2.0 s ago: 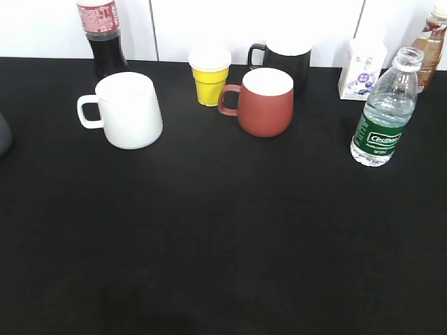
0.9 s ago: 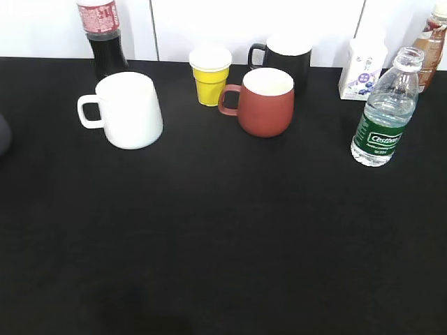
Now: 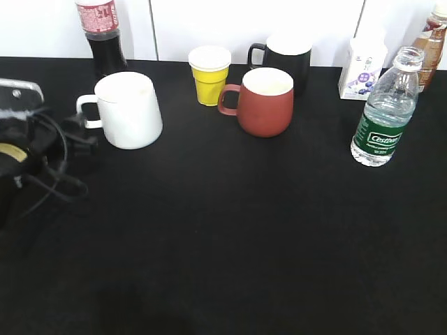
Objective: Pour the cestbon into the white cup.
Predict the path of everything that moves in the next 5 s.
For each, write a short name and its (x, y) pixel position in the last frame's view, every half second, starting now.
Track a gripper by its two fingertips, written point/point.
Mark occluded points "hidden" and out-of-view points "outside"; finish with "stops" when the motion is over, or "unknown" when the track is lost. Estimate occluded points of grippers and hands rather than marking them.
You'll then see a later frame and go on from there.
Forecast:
white mug: (124, 110) (123, 108) (136, 115) (129, 124) (129, 124) (130, 124) (156, 134) (194, 142) (316, 142) (333, 165) (339, 166)
green-labelled Cestbon water bottle: (386, 109) (386, 109) (386, 109) (386, 109) (386, 109) (386, 108) (388, 74) (391, 43) (401, 27) (400, 28) (396, 37)
robot's left gripper: (51, 118)/(81, 120) (74, 98)/(92, 99) (110, 71)/(113, 72) (90, 97)/(93, 97) (90, 97)/(93, 97) (89, 97)/(92, 97) (89, 97)/(92, 97) (170, 97)/(172, 98) (289, 91)/(292, 93) (315, 106)/(318, 109) (316, 105)/(319, 108)
robot's right gripper: outside outside outside outside (424, 134)/outside (372, 135)/(413, 131) (352, 115)/(377, 111) (356, 50)/(384, 26) (362, 49)/(386, 1) (359, 35)/outside (361, 34)/outside

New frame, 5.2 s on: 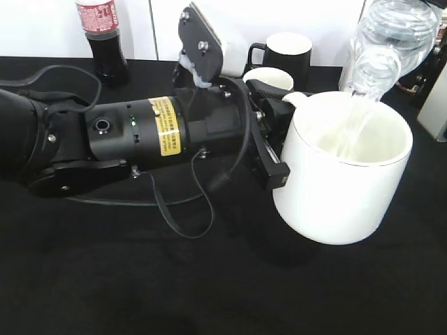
white mug: (342, 166) (341, 166) (340, 167) (316, 129) (205, 54) (146, 61) (144, 97) (146, 100) stops
green-labelled Cestbon water bottle: (395, 40) (395, 39) (396, 38) (396, 25) (399, 21) (401, 25) (402, 24) (412, 22) (412, 45) (373, 99) (372, 101)
robot's left gripper: (316, 105)/(319, 108) (316, 105)/(319, 108) (316, 106)/(319, 109) (307, 80)/(311, 82) outside (109, 20)/(113, 20) (115, 83)/(119, 83) (90, 107)/(109, 109) (12, 16)/(39, 21) (14, 11)/(41, 19) (2, 128)/(29, 126)
robot's right gripper: (362, 33)/outside (365, 28)/outside (366, 25)/outside (356, 29)/outside (359, 28)/(386, 8) (360, 33)/(388, 14) (361, 34)/(388, 14) (384, 4)/outside (361, 88)/(388, 81) (337, 134)/(368, 125) (398, 150)/(442, 145)

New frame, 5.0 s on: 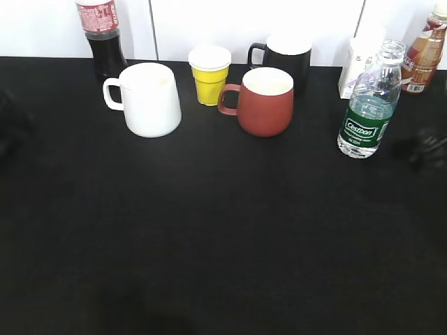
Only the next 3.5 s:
robot's left gripper: (2, 128)/(29, 126) outside outside stops
robot's right gripper: (398, 150)/(442, 145) (443, 111)/outside (437, 98)/outside (439, 98)/outside (429, 130)/outside outside outside outside

